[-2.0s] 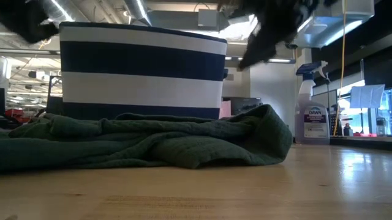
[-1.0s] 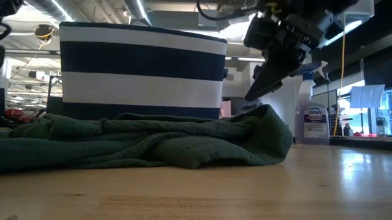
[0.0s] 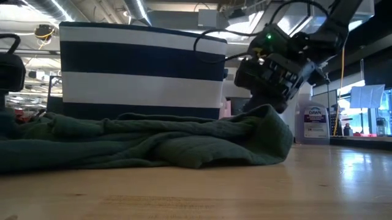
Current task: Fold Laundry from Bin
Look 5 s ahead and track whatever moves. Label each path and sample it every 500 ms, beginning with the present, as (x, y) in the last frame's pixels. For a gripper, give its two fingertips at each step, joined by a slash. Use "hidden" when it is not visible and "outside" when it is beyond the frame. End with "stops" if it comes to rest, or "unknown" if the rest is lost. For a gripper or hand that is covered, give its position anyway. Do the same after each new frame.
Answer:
dark green cloth: (140, 141) (137, 141) (135, 142) (136, 142) (136, 143) (133, 144) (132, 144) (135, 145) (134, 116) (149, 34) (158, 9)
robot's left gripper: outside outside outside outside outside/(2, 118) outside outside outside outside outside outside
robot's right gripper: (237, 115)/(234, 124) (225, 108)/(222, 119) (225, 108)/(223, 119) (225, 108)/(223, 119) (225, 108)/(223, 119) (225, 108)/(224, 120) (226, 112)/(228, 137) (214, 114)/(217, 142) (206, 74)/(206, 76) outside outside

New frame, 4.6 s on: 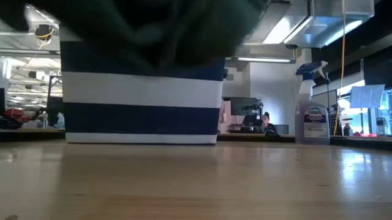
dark green cloth: (153, 15) (159, 7) (162, 2) hidden hidden hidden hidden hidden hidden hidden hidden
navy and white striped bin: (143, 85) (143, 85) (144, 85) (148, 85) (152, 85) (156, 86) (156, 86) (156, 86) (159, 86) (164, 80) (175, 79)
robot's left gripper: outside outside outside (125, 7)/(125, 7) (113, 61)/(113, 61) (116, 54)/(120, 55) (116, 34)/(120, 34) (99, 50)/(107, 48) (92, 57)/(101, 56) (112, 63)/(112, 63) (128, 45)/(128, 45)
robot's right gripper: outside outside outside (181, 20)/(181, 21) (186, 51)/(189, 54) (189, 41)/(196, 51) (211, 38)/(219, 44) (218, 60)/(227, 64) (217, 70)/(225, 73) (219, 68)/(219, 68) (221, 50)/(222, 50)

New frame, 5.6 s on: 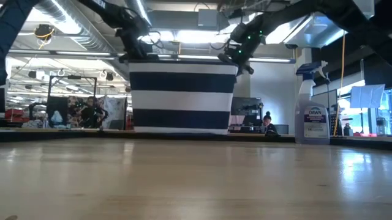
robot's left gripper: (144, 75)/(145, 75) (141, 67)/(145, 69) (144, 25)/(150, 26) outside outside outside (128, 23)/(128, 23) (123, 41)/(123, 41) (124, 50)/(124, 50) stops
robot's right gripper: (222, 76)/(223, 77) (222, 69)/(229, 70) (226, 34)/(231, 36) outside outside outside (308, 29)/(308, 29) (297, 48)/(297, 48) (300, 70)/(300, 70) stops

